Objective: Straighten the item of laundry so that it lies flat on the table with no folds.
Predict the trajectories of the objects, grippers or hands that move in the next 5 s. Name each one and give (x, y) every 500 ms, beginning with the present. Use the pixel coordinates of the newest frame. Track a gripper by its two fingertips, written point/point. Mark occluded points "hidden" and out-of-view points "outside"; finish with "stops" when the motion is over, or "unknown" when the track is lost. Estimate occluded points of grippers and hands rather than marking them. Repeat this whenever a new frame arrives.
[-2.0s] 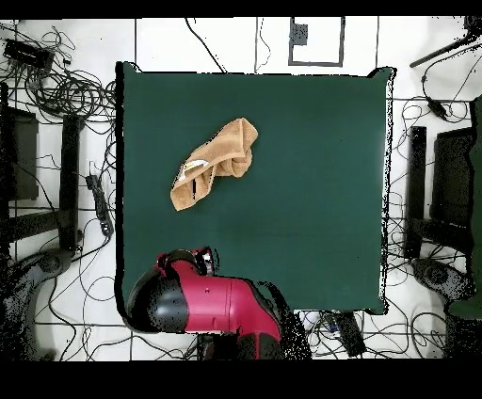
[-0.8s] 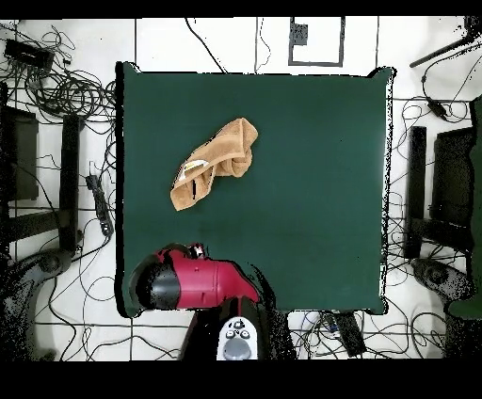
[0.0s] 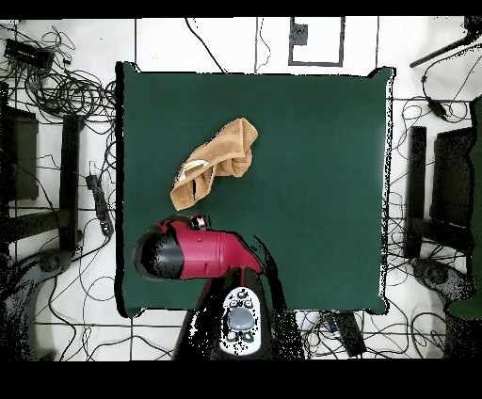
gripper: (186, 220)/(201, 218) (191, 204)/(206, 203) (208, 191)/(224, 191) (216, 183)/(232, 183) (219, 177)/(235, 177) (220, 177)/(235, 179) (230, 175)/(245, 180) (238, 171)/(252, 178) (241, 157)/(254, 167) (234, 145)/(247, 156) (222, 136)/(235, 147)

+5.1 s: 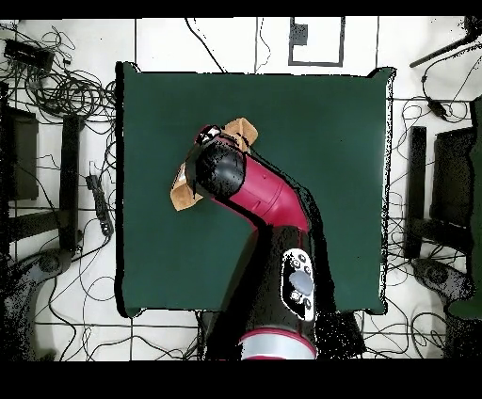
gripper: (221, 134)/(234, 144) (220, 136)/(233, 146) (219, 150)/(232, 160) (228, 165)/(240, 174) (238, 170)/(242, 173) (249, 170)/(249, 170) (250, 164)/(251, 165) (245, 155)/(257, 165) (242, 151)/(254, 161) (241, 139)/(253, 149) (237, 130)/(248, 140)

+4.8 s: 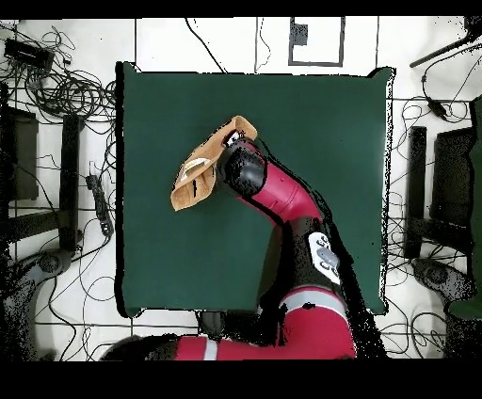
tan towel: (215, 160) (214, 160) (213, 160) (211, 157) (205, 154) (202, 157) stops
gripper: (242, 136)/(253, 146) (234, 129)/(244, 140) (222, 131)/(233, 142) (212, 127)/(223, 137) (209, 116)/(221, 125) (199, 112)/(211, 120) (195, 118)/(208, 126) (190, 133)/(203, 140) (193, 150)/(207, 157) (217, 158)/(231, 164) (235, 158)/(250, 164)

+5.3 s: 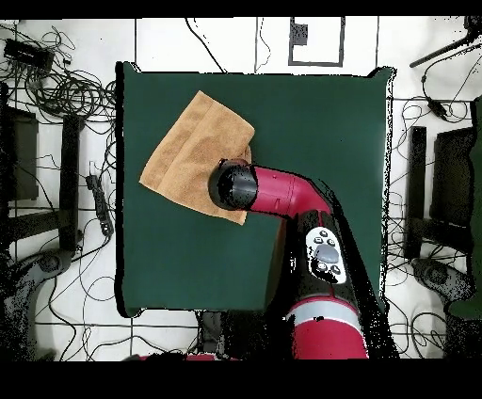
tan towel: (201, 158) (201, 158) (201, 159) (201, 160) (202, 161) (200, 162) (198, 163) (200, 165) (200, 167) (198, 170) (197, 171)
gripper: (236, 167)/(251, 172) (235, 175)/(249, 179) (235, 183)/(248, 187) (240, 191)/(240, 191) (240, 191)/(240, 191) (236, 195)/(236, 195) (226, 196)/(226, 196) (233, 199)/(233, 199) (232, 203)/(232, 203) (223, 209)/(223, 209) (221, 209)/(221, 209)

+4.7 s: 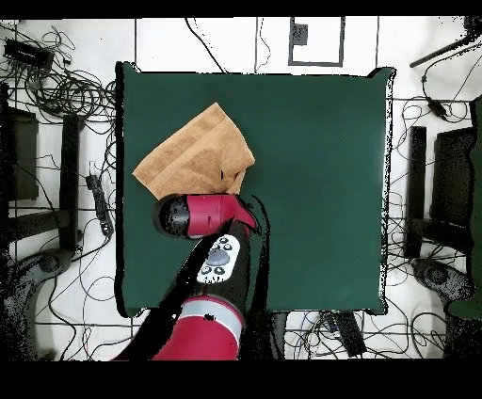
gripper: (221, 210)/(221, 210) (224, 209)/(224, 209) (226, 209)/(226, 209) (227, 209)/(227, 209) (226, 205)/(226, 205) (221, 203)/(221, 203) (214, 203)/(214, 203) (212, 204)/(212, 204) (214, 200)/(214, 200) (216, 196)/(216, 196) (219, 193)/(219, 193)

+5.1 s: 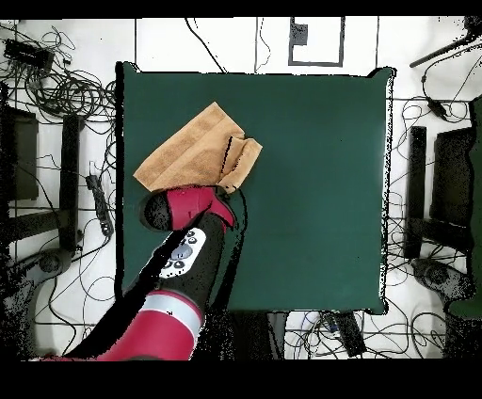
gripper: (219, 193)/(219, 193) (215, 189)/(228, 189) (214, 188)/(227, 189) (211, 195)/(224, 197) (203, 203)/(218, 206) (220, 193)/(235, 197) (248, 163)/(263, 168) (255, 148)/(269, 154) (242, 153)/(256, 158) (237, 159)/(251, 163) (242, 153)/(256, 158)

